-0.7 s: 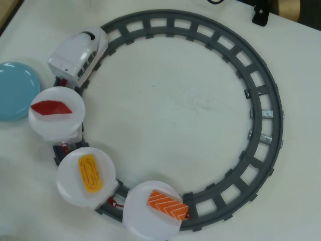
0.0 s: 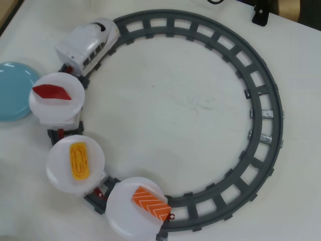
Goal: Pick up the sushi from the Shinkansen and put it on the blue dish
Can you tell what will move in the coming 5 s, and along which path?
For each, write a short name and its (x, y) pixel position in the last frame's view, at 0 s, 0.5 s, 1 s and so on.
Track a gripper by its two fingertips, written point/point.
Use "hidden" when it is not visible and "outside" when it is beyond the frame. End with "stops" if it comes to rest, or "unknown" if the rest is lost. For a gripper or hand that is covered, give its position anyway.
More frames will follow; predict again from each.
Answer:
orange salmon sushi: (151, 203) (140, 200) (128, 197) (118, 192) (109, 186) (100, 179) (91, 171) (84, 163) (77, 155) (71, 145) (67, 134)
white toy Shinkansen locomotive: (88, 46) (95, 40) (103, 34) (111, 29) (119, 25) (129, 21) (138, 18) (147, 16) (157, 14) (167, 14) (176, 15)
red tuna sushi: (51, 92) (54, 82) (56, 71) (60, 62) (65, 53) (71, 44) (77, 36) (85, 29) (92, 22) (101, 17) (109, 12)
yellow egg sushi: (79, 161) (74, 151) (68, 142) (64, 132) (62, 122) (60, 111) (60, 101) (61, 91) (62, 81) (65, 71) (69, 62)
train car with white plate: (57, 99) (59, 90) (61, 81) (65, 71) (70, 62) (76, 55) (82, 47) (89, 40) (95, 34) (103, 29) (111, 24)
train car with white plate: (76, 165) (70, 155) (65, 146) (61, 136) (59, 126) (57, 115) (57, 105) (58, 95) (60, 85) (63, 76) (68, 68)
train car with white plate: (137, 208) (126, 203) (114, 199) (104, 193) (95, 185) (87, 177) (79, 169) (73, 160) (67, 150) (63, 140) (59, 129)
white robot gripper: outside outside outside outside (39, 125)/(39, 133) (76, 130)/(68, 145) (90, 132)/(71, 155) (73, 137)/(67, 160) (58, 142)/(67, 161) (65, 139)/(78, 152) (61, 131)/(78, 135)

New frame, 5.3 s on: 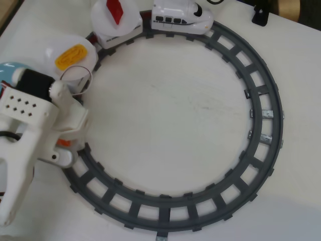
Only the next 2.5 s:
orange salmon sushi: (65, 128) (42, 115) (18, 103) (0, 93) stops
white toy Shinkansen locomotive: (182, 16) (190, 18) (199, 21) (208, 23) (216, 26) (224, 30)
red tuna sushi: (115, 9) (125, 6) (135, 4) (145, 1) (155, 0) (165, 0)
yellow egg sushi: (71, 57) (77, 49) (83, 41) (89, 34) (96, 28) (103, 22)
train car with white plate: (117, 21) (126, 18) (135, 15) (144, 12) (153, 10) (163, 9)
train car with white plate: (70, 62) (76, 55) (83, 47) (89, 39) (96, 34) (104, 28)
train car with white plate: (58, 123) (58, 113) (58, 103) (59, 93) (61, 83) (64, 75)
white robot gripper: (57, 126)/(74, 130) (37, 114)/(49, 120) (16, 102)/(24, 110) (0, 93)/(5, 103) (0, 93)/(5, 104) outside

